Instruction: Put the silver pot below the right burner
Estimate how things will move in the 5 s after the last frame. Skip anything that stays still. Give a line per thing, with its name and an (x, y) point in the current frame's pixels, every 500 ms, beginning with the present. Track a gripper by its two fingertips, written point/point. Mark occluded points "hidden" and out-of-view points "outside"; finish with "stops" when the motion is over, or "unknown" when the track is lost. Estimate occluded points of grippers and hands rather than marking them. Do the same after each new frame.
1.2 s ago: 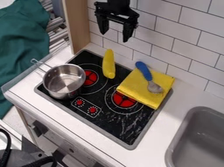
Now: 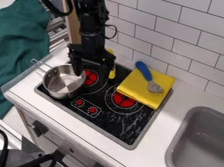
silver pot: (64, 81) (64, 81) (63, 81) (58, 76) (72, 77) (90, 80) (117, 105) (139, 122) (130, 117) (117, 111) (118, 111)
black robot gripper: (78, 76)/(103, 82) (74, 86)/(98, 89) (74, 88)/(90, 90) (74, 84)/(79, 85) (89, 87)/(93, 88) (109, 91)/(113, 93) (140, 117)/(145, 119) (161, 133)/(167, 135) (148, 128)/(156, 131) (132, 117)/(145, 121) (128, 100)/(151, 105)

